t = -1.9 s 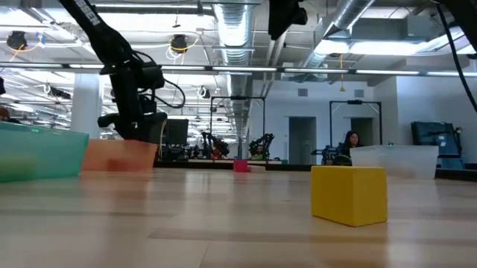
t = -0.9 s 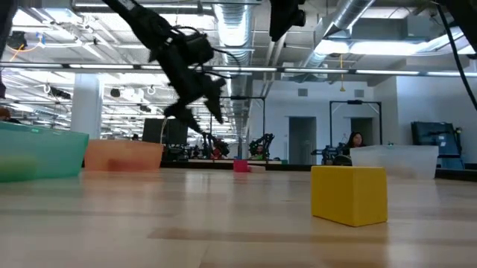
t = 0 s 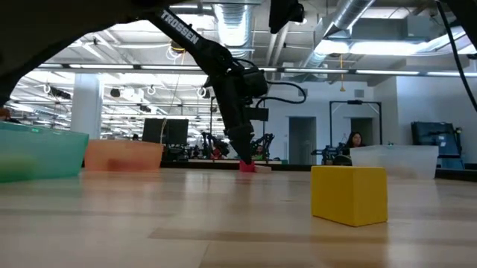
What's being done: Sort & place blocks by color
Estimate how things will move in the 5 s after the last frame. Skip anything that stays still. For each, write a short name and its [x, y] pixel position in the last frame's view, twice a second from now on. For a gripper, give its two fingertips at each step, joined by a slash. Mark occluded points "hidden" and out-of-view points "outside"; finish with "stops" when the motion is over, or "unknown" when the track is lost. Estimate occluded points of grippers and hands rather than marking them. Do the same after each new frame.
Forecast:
red rectangular block: [247, 166] [236, 165] [236, 165] [236, 165] [236, 165] [236, 165] [237, 165] [237, 165] [236, 164] [213, 148] [163, 124]
robot's left gripper: [245, 160]/[247, 164] [220, 155]/[221, 155] [239, 138]/[248, 139] [226, 156]/[237, 155] [227, 157]/[234, 157] [229, 168]/[230, 170] [229, 168]/[232, 170] [229, 163]/[234, 165] [232, 163]/[234, 164] [222, 139]/[222, 139] [148, 120]/[148, 120]
robot's right gripper: [275, 29]/[277, 35] [275, 28]/[277, 35] [278, 26]/[279, 32] [285, 19]/[286, 25] [285, 17]/[286, 23] [284, 12]/[286, 19] [285, 9]/[286, 17] [285, 9]/[286, 17] [285, 9]/[286, 17] outside outside

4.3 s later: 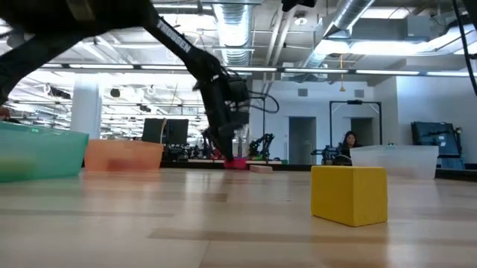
red rectangular block: [235, 163] [181, 126] [144, 138] hidden hidden hidden hidden hidden hidden hidden hidden
robot's left gripper: [230, 160]/[230, 160] [189, 116]/[190, 116] [128, 134]/[129, 134] [130, 143]/[132, 143] [132, 133]/[143, 133] [179, 90]/[188, 81] [214, 46]/[215, 29] [219, 48]/[219, 33] [209, 52]/[206, 37] [201, 42]/[194, 25] [200, 43]/[193, 27]
robot's right gripper: [286, 5]/[287, 13] outside outside outside/[290, 1] outside/[290, 1] outside [304, 25]/[306, 31] [342, 93]/[348, 100] [318, 80]/[329, 96] [314, 143]/[348, 160] [315, 147]/[378, 170]

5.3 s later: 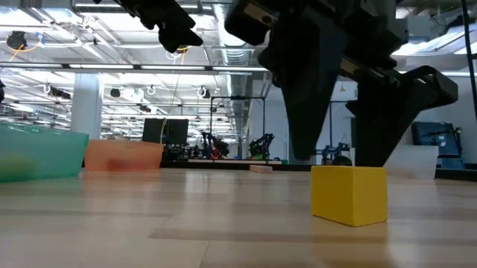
chunky yellow block: [349, 195] [349, 195] [361, 187] [346, 108] [330, 41] [301, 23] [271, 10] [251, 4] [229, 0] [151, 36] [68, 93]
robot's left gripper: [200, 43]/[193, 27] [201, 43]/[193, 28] [202, 43]/[194, 28] [206, 43]/[200, 29] [208, 44]/[209, 27] outside outside outside outside [162, 42]/[157, 38] [66, 116]/[63, 114]
robot's right gripper: [315, 157]/[377, 180] [323, 207]/[389, 223] [349, 196]/[371, 201] [325, 68]/[336, 80] [319, 30]/[321, 50] [297, 16]/[294, 33] outside/[259, 13] outside/[235, 1] outside/[235, 5] [237, 9]/[234, 42] [237, 12]/[234, 45]

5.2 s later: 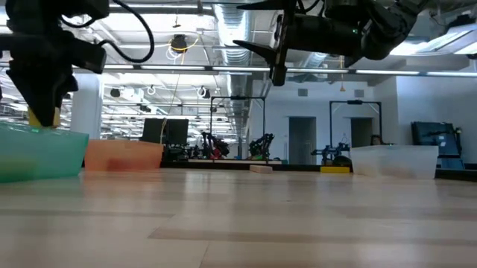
robot's left gripper: [53, 126]/[49, 125] [59, 143]/[50, 142] [112, 104]/[89, 100] [171, 62]/[169, 47] [183, 68]/[185, 51] [183, 68]/[188, 49] [182, 70]/[186, 50] [182, 69]/[186, 51] [178, 76]/[182, 58] stops
robot's right gripper: [238, 8]/[234, 42] [238, 6]/[234, 40] outside/[234, 33] [233, 57]/[246, 82] [261, 115]/[278, 125] [257, 155]/[273, 157] [254, 161]/[270, 163] [247, 150]/[263, 154] [247, 147]/[256, 152] [256, 153]/[257, 153] [263, 164]/[263, 165]

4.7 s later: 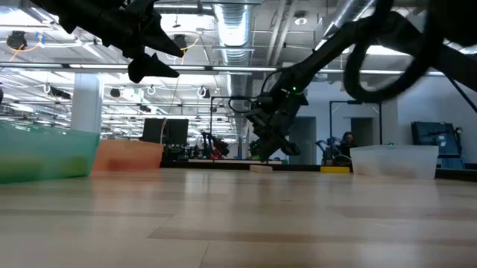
flat natural wood block: [261, 169] [266, 170] [275, 170] [279, 170] [279, 170] [297, 160] [342, 133] hidden hidden hidden hidden
robot's right gripper: [259, 158]/[259, 158] [266, 167]/[266, 167] [291, 162]/[291, 162] [283, 146]/[285, 147] [278, 169]/[292, 173] [288, 179]/[296, 176] [328, 127]/[333, 128] [383, 146]/[393, 145] [336, 120]/[360, 123] [312, 154]/[326, 155] [328, 167]/[328, 167]

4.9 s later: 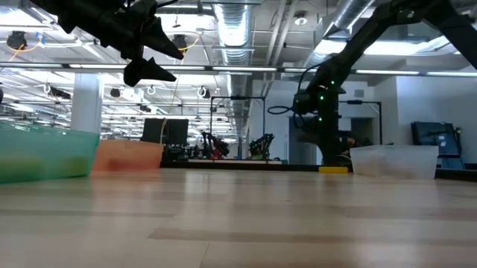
long flat yellow block: [333, 170] [312, 170] [275, 173] [262, 174] [249, 175] [246, 176] [246, 176] [203, 124] [129, 94] [58, 117] [48, 134]
robot's left gripper: [176, 79]/[182, 59] [175, 80]/[182, 61] [172, 84]/[176, 64] [170, 80]/[169, 58] [195, 73]/[192, 53] [238, 131]/[244, 130] [246, 179]/[257, 184] [238, 182]/[240, 182] [137, 81]/[139, 78] [61, 131]/[66, 130] [56, 141]/[68, 138]
robot's right gripper: [328, 166]/[328, 166] [309, 169]/[309, 169] [274, 171]/[274, 171] [236, 160]/[236, 160] [277, 96]/[277, 96] [331, 81]/[331, 81] [344, 88]/[345, 88] [344, 87]/[345, 87] [321, 83]/[321, 83] [307, 81]/[307, 81] [303, 78]/[304, 78]

